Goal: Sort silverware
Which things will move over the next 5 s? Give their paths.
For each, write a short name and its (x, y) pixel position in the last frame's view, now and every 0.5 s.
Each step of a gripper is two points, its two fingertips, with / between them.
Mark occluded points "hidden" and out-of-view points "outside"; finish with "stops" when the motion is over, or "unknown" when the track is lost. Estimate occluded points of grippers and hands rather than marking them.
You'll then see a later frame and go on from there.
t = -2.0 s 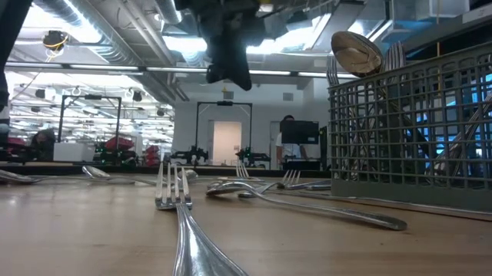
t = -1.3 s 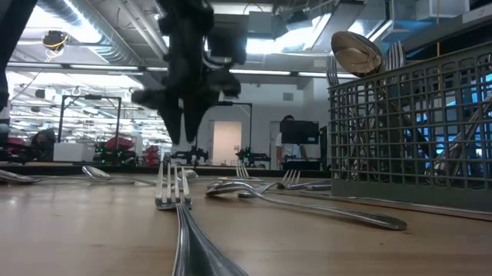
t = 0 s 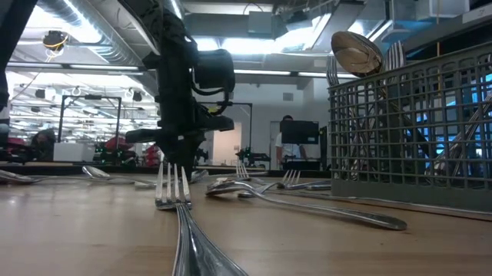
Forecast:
small silver spoon: (174, 179) (184, 177) (226, 133) (280, 169) (271, 180) stops
silver fork: (271, 186) (271, 186) (271, 186) (275, 182) (284, 187) stops
robot's left gripper: (184, 182)/(185, 182) (197, 173)/(197, 173) (241, 131)/(241, 131) (297, 39)/(297, 39) (283, 73)/(283, 72) (272, 93)/(273, 93) (268, 104)/(268, 104) (277, 103)/(279, 98) (290, 110)/(291, 113) (295, 146)/(294, 148) (292, 155)/(286, 159)

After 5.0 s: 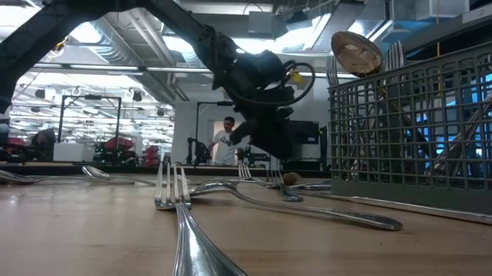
small silver spoon: (271, 180) (271, 180) (266, 180) (260, 180) (272, 181) (275, 175) (269, 144) hidden hidden hidden (461, 85)
silver fork: (252, 179) (252, 179) (248, 179) (237, 180) (226, 180) (227, 180) (223, 180) stops
robot's left gripper: (292, 155)/(286, 159) (288, 170)/(281, 175) (282, 184)/(274, 188) (253, 192)/(250, 193) (261, 193)/(260, 194) (264, 186)/(264, 185) (265, 146)/(265, 146) (310, 50)/(310, 50) outside outside (454, 27)/(470, 12)

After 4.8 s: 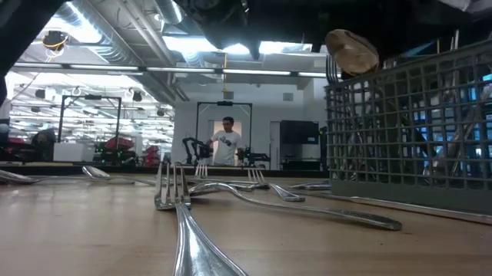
small silver spoon: (454, 73) (472, 103) stops
robot's left gripper: (463, 18)/(468, 14) outside outside (277, 51)/(279, 44) (261, 72)/(262, 67) (257, 78)/(259, 73) stops
robot's right gripper: outside outside (419, 13)/(423, 18) (404, 81)/(413, 83) (408, 141)/(418, 142) (418, 173)/(428, 173) (413, 174)/(422, 175) (409, 187)/(418, 188) (414, 191)/(423, 191) (409, 191)/(418, 191) (410, 185)/(418, 185)

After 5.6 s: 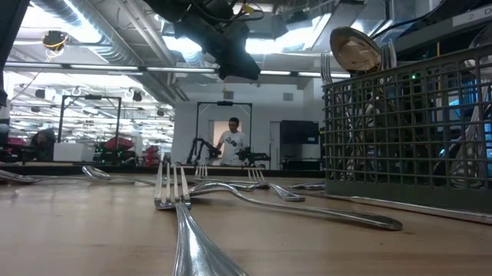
slim silver utensil: (323, 185) (322, 185) (321, 184) (320, 184) (319, 184) (317, 184) (317, 184) stops
robot's right gripper: (414, 184)/(422, 184) (418, 191)/(423, 191) (416, 187)/(420, 187) (389, 180)/(389, 180) (374, 169)/(375, 169) (375, 174)/(385, 175) (377, 185)/(389, 185) (380, 190)/(383, 190) (374, 183)/(377, 184) stops

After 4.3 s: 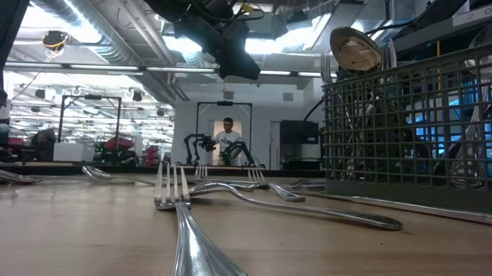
slim silver utensil: (313, 184) (313, 184) (313, 184) (313, 184) (313, 184) (313, 184) (313, 184) (313, 184) (313, 184) (309, 184) (299, 183)
robot's left gripper: (257, 77)/(259, 72) (257, 77)/(259, 72) (257, 77)/(259, 72) (257, 78)/(259, 73) (259, 75)/(262, 69) (272, 98)/(276, 91) (292, 122)/(295, 116) (295, 144)/(302, 135) (295, 180)/(307, 176) (282, 189)/(292, 191) (279, 194)/(281, 194)
robot's right gripper: (373, 181)/(375, 182) (374, 181)/(375, 181) (369, 181)/(379, 182) (374, 189)/(386, 190) (353, 180)/(363, 182) (332, 164)/(340, 167) (346, 113)/(352, 113) (338, 54)/(344, 53) (333, 44)/(339, 45) (335, 46)/(340, 46) (338, 47)/(344, 48)

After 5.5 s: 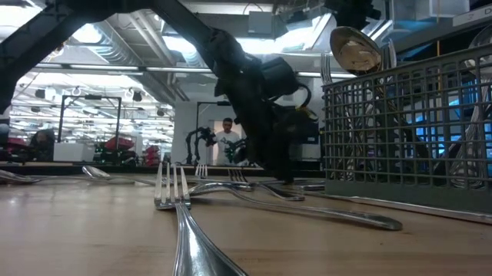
slim silver utensil: (291, 182) (301, 150) (311, 118) (321, 86) (352, 15) hidden hidden hidden hidden (457, 102) (460, 123)
robot's left gripper: (286, 185)/(288, 184) (291, 169)/(293, 167) (307, 142)/(308, 139) (336, 67)/(336, 64) outside outside outside outside outside outside outside
robot's right gripper: (339, 47)/(344, 47) (342, 45)/(347, 45) (351, 36)/(355, 37) (362, 21)/(368, 22) (380, 3)/(386, 6) outside outside outside outside outside outside/(399, 4)

